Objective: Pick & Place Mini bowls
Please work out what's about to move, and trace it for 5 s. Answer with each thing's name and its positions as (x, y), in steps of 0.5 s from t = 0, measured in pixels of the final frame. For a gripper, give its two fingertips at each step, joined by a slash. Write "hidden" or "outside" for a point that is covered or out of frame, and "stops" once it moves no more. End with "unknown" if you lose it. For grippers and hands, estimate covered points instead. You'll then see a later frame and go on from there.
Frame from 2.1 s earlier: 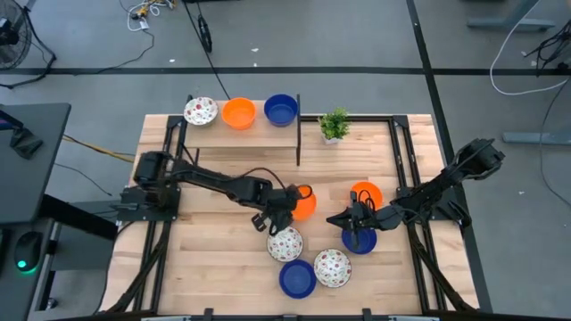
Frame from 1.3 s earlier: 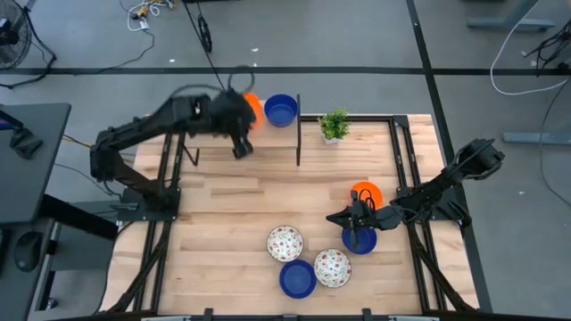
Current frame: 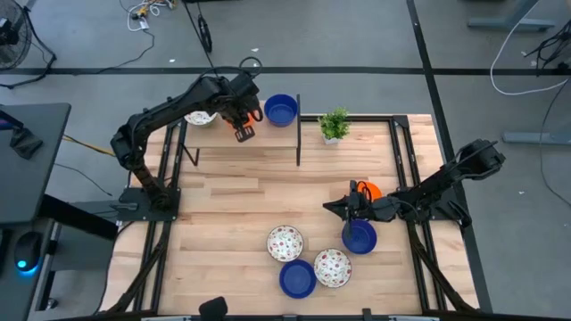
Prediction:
white floral bowl: (285, 243) (285, 243) (285, 243) (285, 243) (285, 243) (285, 243) (285, 243) (285, 237) (282, 229) (263, 190) hidden
robot's left gripper: (244, 120)/(245, 121) (243, 117)/(246, 121) (252, 127)/(252, 127) (273, 188)/(273, 188) (279, 239)/(278, 241) (277, 248)/(271, 260) (277, 252)/(273, 258) (277, 247)/(274, 251) (277, 248)/(276, 249) (268, 217)/(268, 218) (226, 137)/(226, 138)

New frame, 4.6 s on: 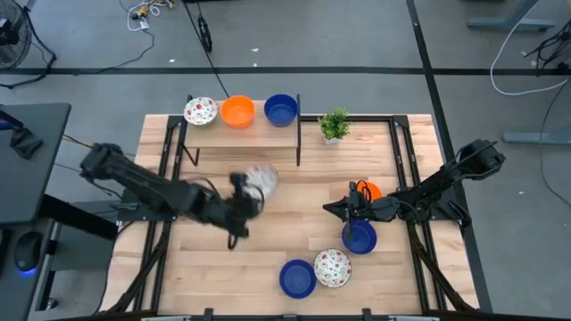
robot's left gripper: (261, 199)/(261, 200) (218, 132)/(218, 132) (206, 114)/(207, 115) (206, 109)/(207, 110) (207, 115)/(207, 115) (211, 117)/(212, 117) (211, 116)/(212, 118) (209, 115)/(214, 119) (206, 113)/(209, 116) (211, 121)/(211, 121) (210, 113)/(210, 113)

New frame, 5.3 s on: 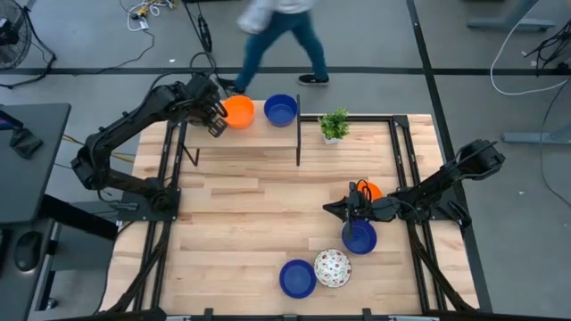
blue bowl: (297, 278) (297, 278) (297, 278) (297, 278) (297, 278) (297, 278) (297, 278) (296, 277) (290, 250) (283, 152) (288, 97)
robot's left gripper: (212, 115)/(212, 115) (211, 115)/(211, 115) (202, 120)/(202, 120) (196, 114)/(196, 114) (231, 151)/(231, 151) (251, 193)/(251, 193) (256, 200)/(256, 200) (255, 209)/(255, 209) (253, 208)/(253, 208) (253, 204)/(253, 204) (254, 189)/(254, 189)
robot's right gripper: (323, 207)/(323, 207) (323, 207)/(323, 207) (323, 208)/(323, 207) (323, 208)/(323, 207) (322, 212)/(322, 211) (306, 262)/(302, 255) (313, 310)/(306, 301) (299, 297)/(297, 290) (294, 284)/(294, 283) (283, 162)/(283, 162) (287, 117)/(287, 117)

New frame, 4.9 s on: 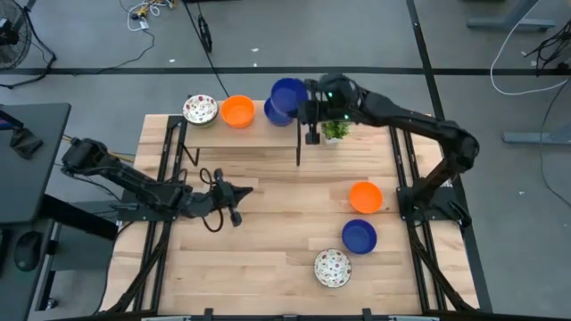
blue bowl: (289, 96) (285, 102) (282, 107) (282, 110) stops
orange bowl: (365, 197) (365, 197) (365, 197) (365, 197) (365, 197) (365, 197) (365, 197) (365, 197) (364, 196) (350, 195) (318, 203)
robot's left gripper: (253, 190)/(253, 190) (254, 189)/(255, 189) (255, 191)/(255, 191) (255, 191)/(255, 191) (255, 191)/(255, 191) (255, 197)/(255, 197) (254, 205)/(254, 205) (259, 210)/(259, 210) (261, 212)/(261, 212) (261, 212)/(261, 212) (285, 214)/(285, 216)
robot's right gripper: (287, 116)/(287, 116) (283, 120)/(283, 120) (283, 123)/(283, 122) (283, 123)/(283, 122) (284, 127)/(284, 118) (308, 184)/(308, 179) (350, 227)/(350, 226) (352, 212)/(356, 205) (350, 205)/(355, 199) (347, 206)/(347, 206) (318, 219)/(318, 218)

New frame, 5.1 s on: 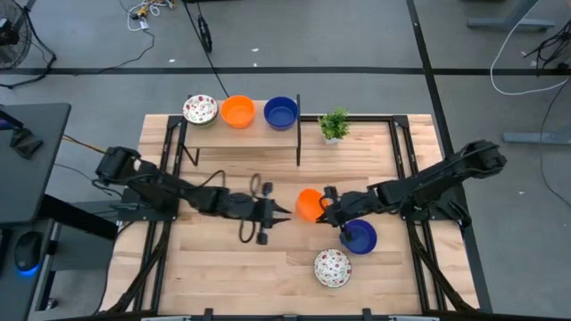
orange bowl: (311, 205) (297, 211) (297, 212) (294, 211) (285, 198) (265, 132) (239, 105) (235, 106) (237, 110) stops
robot's left gripper: (291, 213)/(290, 218) (296, 217)/(293, 228) (293, 219)/(291, 224) (289, 228)/(288, 228) (285, 221)/(285, 222) (271, 152)/(271, 152) (247, 107)/(247, 107) (247, 115)/(247, 116) (247, 118)/(250, 122) (244, 119)/(248, 130) (266, 176)/(266, 185)
robot's right gripper: (316, 222)/(316, 222) (306, 227)/(306, 227) (305, 227)/(305, 227) (301, 229)/(299, 226) (312, 250)/(308, 239) (324, 246)/(324, 239) (324, 247)/(324, 241) (324, 247)/(324, 242) (324, 248)/(324, 242) (326, 248)/(325, 241) (367, 262)/(364, 251)

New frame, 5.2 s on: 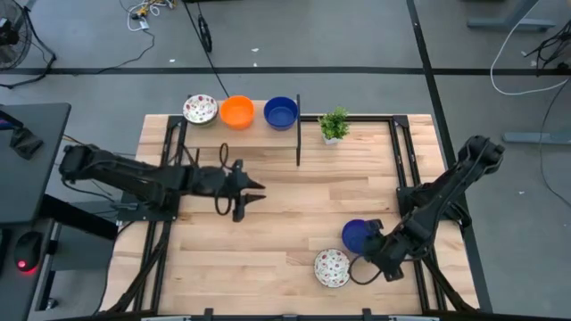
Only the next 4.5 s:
blue bowl: (359, 236) (359, 235) (337, 209) (296, 139) (284, 114) (282, 110) (281, 112) stops
robot's left gripper: (265, 188)/(266, 196) (263, 200)/(264, 208) (269, 210)/(270, 218) (275, 216)/(277, 223) (276, 216)/(277, 223) (276, 216)/(277, 223) (276, 216)/(277, 223) (276, 216)/(277, 223) (277, 219)/(278, 227) (306, 248)/(302, 256)
robot's right gripper: (371, 262)/(367, 252) (363, 255)/(362, 251) (347, 236)/(347, 235) (297, 160)/(297, 160) (283, 125)/(283, 125) (287, 127)/(286, 125) (287, 124)/(287, 117) (300, 157)/(300, 149) (319, 178)/(319, 177) (333, 205)/(333, 204)

